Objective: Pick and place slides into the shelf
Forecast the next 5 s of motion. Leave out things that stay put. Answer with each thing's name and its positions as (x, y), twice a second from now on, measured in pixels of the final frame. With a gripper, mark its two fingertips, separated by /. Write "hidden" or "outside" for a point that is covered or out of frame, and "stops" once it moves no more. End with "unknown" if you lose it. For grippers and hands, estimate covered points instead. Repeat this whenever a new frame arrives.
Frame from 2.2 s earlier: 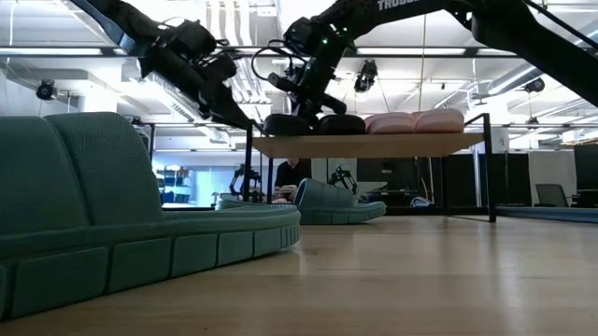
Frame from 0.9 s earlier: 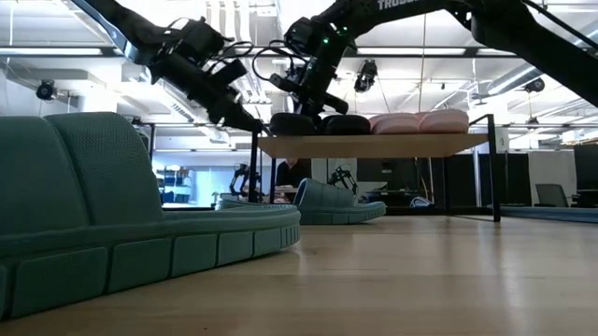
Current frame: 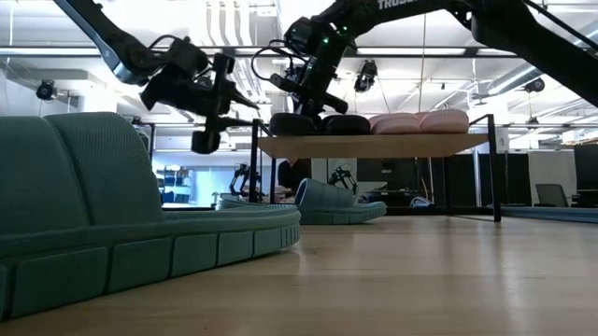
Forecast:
pink slide sandal: (443, 121) (443, 121) (444, 121) (445, 121) (445, 121) (446, 121) (448, 121) (451, 119) stops
robot's left gripper: (253, 120)/(256, 108) (263, 131)/(265, 124) (265, 129)/(265, 128) (265, 130)/(265, 129) (266, 130)/(266, 130) (267, 128)/(267, 128) (264, 127)/(264, 127) (265, 126)/(265, 126) (268, 124)/(268, 123) stops
robot's right gripper: (295, 135)/(295, 135) (295, 134)/(295, 134) (300, 112)/(300, 112) (274, 94)/(275, 94) (267, 111)/(267, 111) (279, 133)/(279, 133) (291, 138)/(291, 138) (297, 143)/(297, 143) (306, 127)/(306, 127) (316, 105)/(316, 105) (301, 129)/(301, 129)

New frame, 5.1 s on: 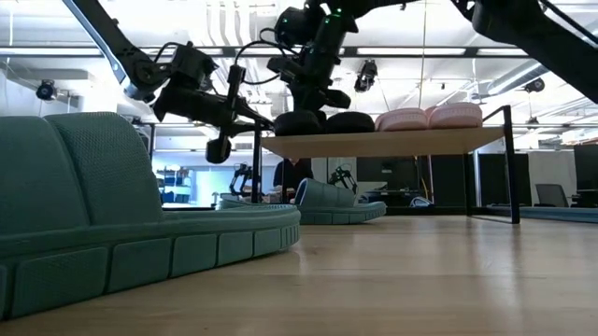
black slide sandal: (299, 123) (283, 117) stops
black slide sandal: (349, 123) (335, 118) stops
pink slide sandal: (402, 119) (387, 117) stops
pink slide sandal: (454, 116) (439, 114) stops
wooden shelf with black frame: (384, 156) (366, 154) stops
robot's left gripper: (267, 121)/(268, 120) (253, 114)/(253, 113) (251, 124)/(255, 114) (234, 125)/(240, 111) (232, 131)/(238, 117) (233, 131)/(238, 116) (233, 131)/(238, 116) (233, 131)/(239, 117) (251, 83)/(252, 67) (290, 109)/(294, 95) (272, 130)/(279, 120)
robot's right gripper: (296, 128)/(296, 128) (279, 121)/(280, 121) (278, 123)/(281, 125) (291, 103)/(297, 107) (332, 117)/(334, 118) (326, 122)/(328, 123) (299, 113)/(301, 114) (289, 123)/(291, 124) (333, 91)/(334, 91) (321, 115)/(323, 115) (336, 129)/(338, 129)

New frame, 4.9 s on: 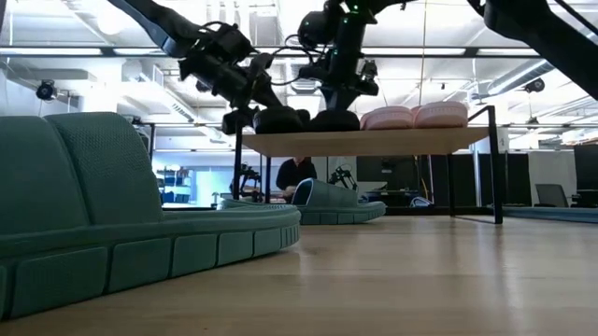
pink slide sandal: (440, 115) (441, 115) (438, 115) (437, 115) (439, 115) (444, 112) (448, 110) stops
robot's left gripper: (274, 132)/(280, 123) (273, 112)/(278, 102) (276, 122)/(280, 115) (261, 120)/(267, 113) (264, 111)/(270, 105) (269, 109)/(275, 103) (272, 123)/(279, 117) (273, 106)/(280, 100) (221, 97)/(215, 88) (109, 110)/(92, 81) outside
robot's right gripper: (334, 126)/(335, 126) (321, 101)/(323, 101) (303, 114)/(304, 115) (295, 137)/(297, 138) (321, 105)/(322, 105) (336, 144)/(337, 144) (336, 143)/(338, 143) (346, 95)/(348, 95) (354, 35)/(355, 35) (368, 65)/(368, 67) (269, 18)/(271, 24)

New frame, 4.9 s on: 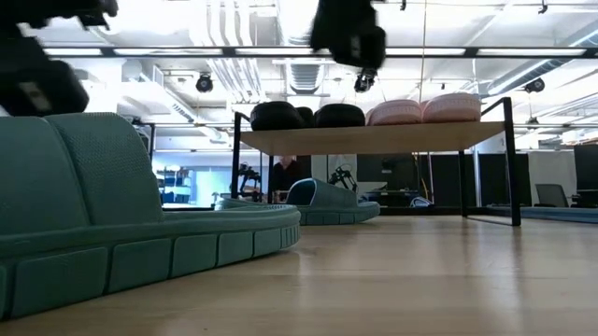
green slide sandal: (98, 217) (98, 217) (96, 216) (102, 208) (231, 177) (420, 180) (448, 226) (448, 224) (441, 214) (418, 210) (418, 210)
robot's left gripper: outside outside outside outside outside outside (23, 1)/outside outside outside outside (23, 5)/outside
robot's right gripper: (313, 43)/(315, 47) (167, 38)/(184, 70) (9, 50)/(86, 136) outside/(40, 153) (346, 108)/(346, 109) (417, 103)/(400, 119) outside/(354, 39) (206, 47)/(239, 90) (450, 137)/(455, 136) (332, 68)/(346, 81) (430, 148)/(451, 146)

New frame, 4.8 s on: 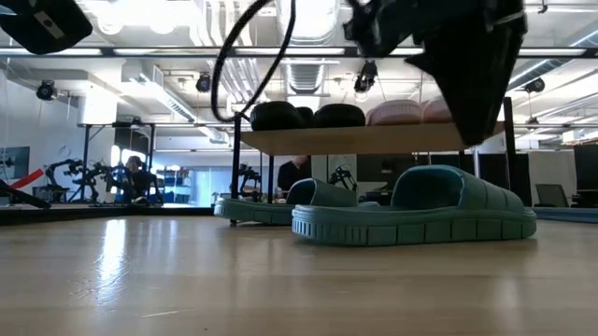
green slide sandal: (418, 210) (418, 210) (451, 214) (463, 215) (456, 211) (450, 209) (450, 209) (450, 209) (450, 209) (450, 210) (416, 208)
green slide sandal: (300, 205) (300, 205) (300, 205) (300, 205) (299, 205) (298, 205) (297, 205) (295, 205) (288, 206) (274, 206) (266, 206)
robot's left gripper: outside (80, 59)/(52, 30) (80, 55)/(52, 26) (79, 55)/(50, 25) (76, 55)/(47, 24) (73, 66)/(48, 36) (199, 130)/(197, 131) (238, 182)/(238, 182) (238, 213)/(238, 213) (244, 204)/(244, 204) (234, 205)/(234, 205)
robot's right gripper: (473, 147)/(482, 139) (283, 144)/(317, 152) (411, 216)/(424, 212) (460, 222)/(473, 212) (460, 200)/(466, 189) (405, 105)/(419, 105) outside/(498, 1) (561, 8)/(562, 8) outside (559, 178)/(559, 178) (481, 217)/(481, 217)

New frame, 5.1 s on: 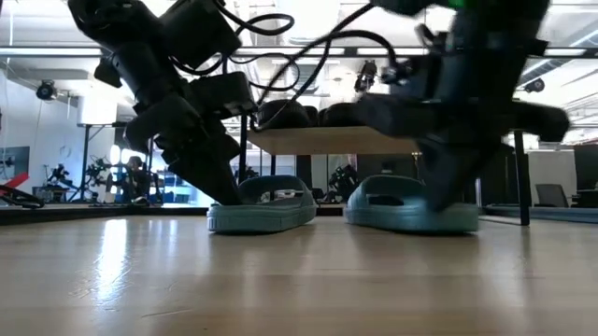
green slide sandal: (407, 207) (404, 207) (404, 207) (404, 207) (404, 207) (404, 208) (383, 208) (378, 208) (336, 208) (313, 208) (313, 208)
green slide sandal: (264, 206) (263, 204) (263, 204) (263, 204) (263, 204) (263, 204) (263, 204) (263, 204) (257, 204) (235, 203) (235, 203)
black slide sandal: (287, 115) (287, 115) (287, 115) (287, 115) (287, 115) (287, 115) (287, 115) (287, 115) (286, 115) (272, 118) (272, 118)
black slide sandal: (346, 115) (346, 115) (346, 115) (346, 115) (346, 115) (346, 115) (346, 115) (346, 115) (345, 115) (330, 118) (330, 118)
pink slide sandal: hidden (403, 113) (403, 113) (403, 113) (403, 113) (403, 113) (403, 113) (403, 113) hidden hidden (384, 114)
pink slide sandal: hidden (459, 108) (459, 108) (459, 108) (459, 108) (459, 108) (459, 108) hidden (458, 108) (440, 109) (440, 109)
wooden shelf with black frame: (381, 153) (381, 153) (381, 153) (381, 153) (381, 153) (381, 153) (381, 153) (381, 153) (380, 153) (364, 154) (364, 154)
robot's left gripper: (234, 204)/(234, 204) (248, 180)/(248, 180) (239, 108)/(239, 108) (198, 68)/(198, 68) (195, 79)/(195, 79) (194, 82)/(194, 82) (194, 81)/(194, 81) (194, 80)/(194, 80) (194, 81)/(194, 81) (191, 91)/(191, 91) (181, 175)/(181, 175)
robot's right gripper: (441, 211)/(442, 211) (433, 108)/(433, 108) (434, 159)/(434, 159) (380, 203)/(380, 203) (375, 165)/(376, 165) (415, 220)/(415, 220) (336, 204)/(337, 204) (459, 199)/(460, 199) (385, 218)/(385, 218) (403, 208)/(403, 208) (308, 164)/(308, 164)

